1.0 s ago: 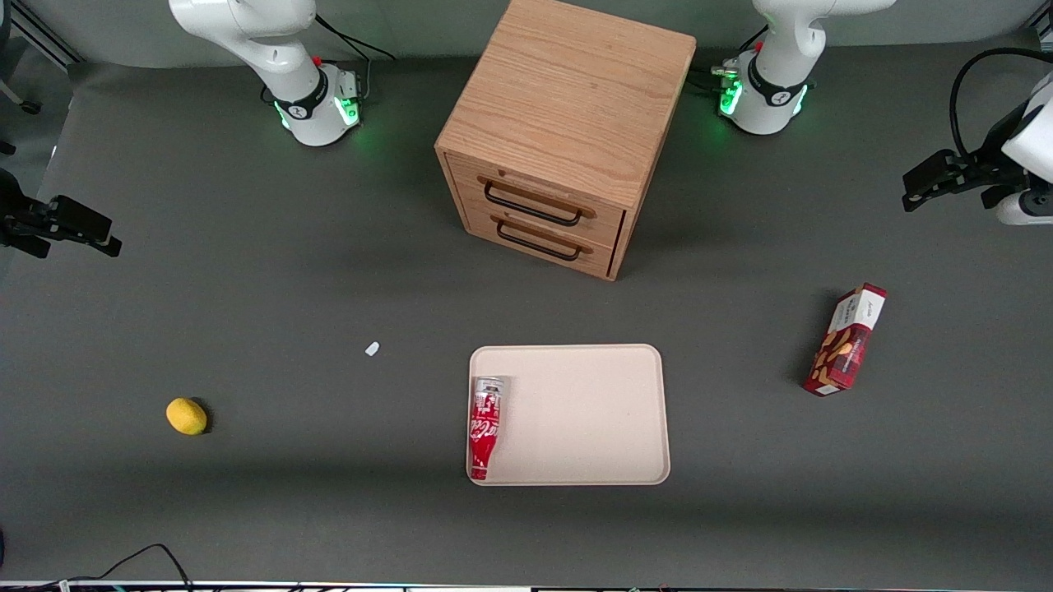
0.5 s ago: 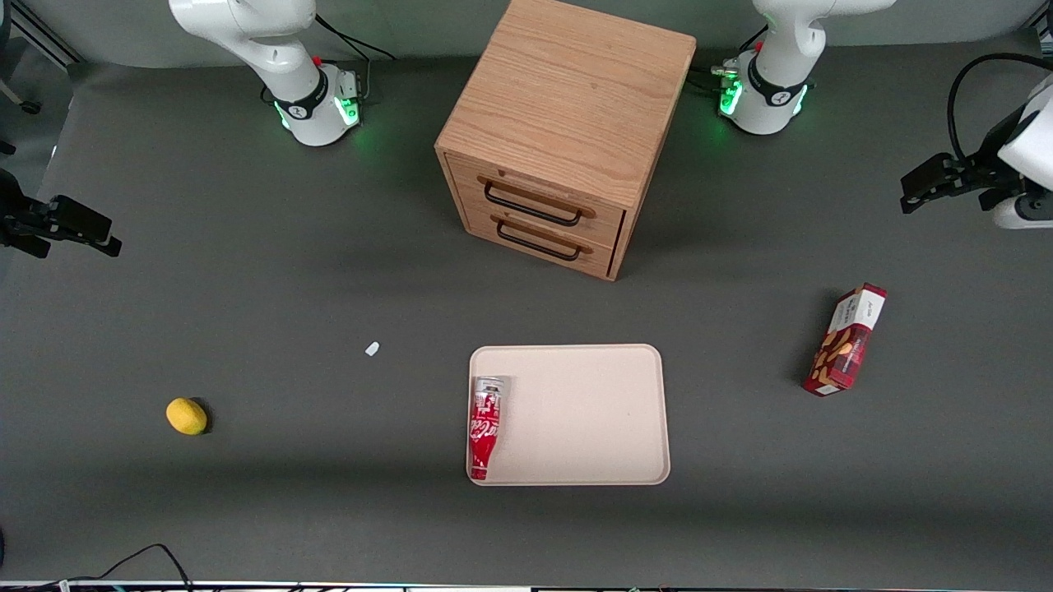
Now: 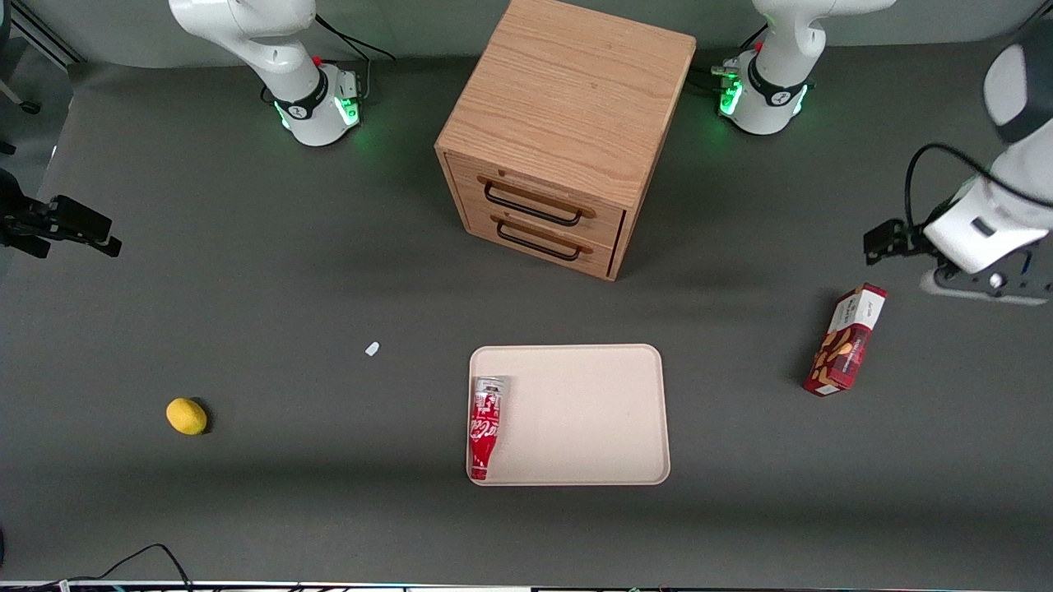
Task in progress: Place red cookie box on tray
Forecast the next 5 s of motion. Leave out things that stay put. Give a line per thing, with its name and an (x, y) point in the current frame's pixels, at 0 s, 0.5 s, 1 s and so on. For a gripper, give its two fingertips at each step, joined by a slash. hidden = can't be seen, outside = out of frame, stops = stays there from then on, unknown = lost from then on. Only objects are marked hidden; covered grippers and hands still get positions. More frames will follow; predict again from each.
red cookie box: (846, 339) (846, 339) (845, 339) (840, 338) (838, 335) (840, 331) (842, 326) (745, 351) (662, 387) (643, 402) (642, 404)
gripper: (871, 260)/(937, 267) (862, 319)/(918, 336) (838, 325)/(887, 342) (824, 326)/(859, 338) (833, 333)/(841, 336) (851, 334)/(857, 336) (849, 322)/(857, 324) (742, 348)/(750, 348) (650, 388)/(657, 388) (639, 400)/(646, 400) (636, 403)/(646, 403)

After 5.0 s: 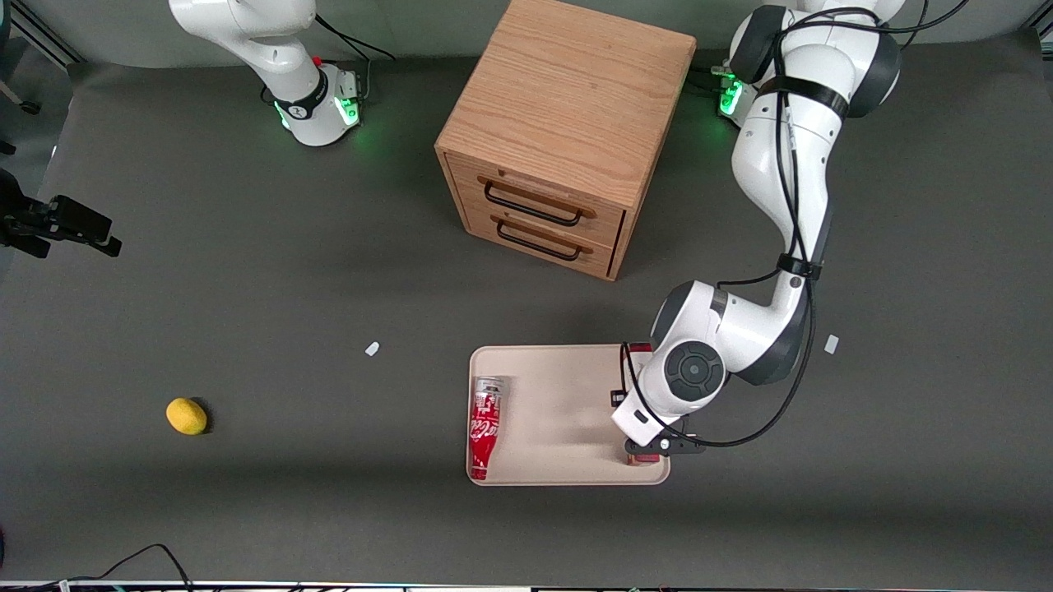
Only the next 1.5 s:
gripper: (635, 404)/(647, 403) (625, 412)/(673, 411) (741, 388)/(798, 376) (874, 293)/(936, 282)

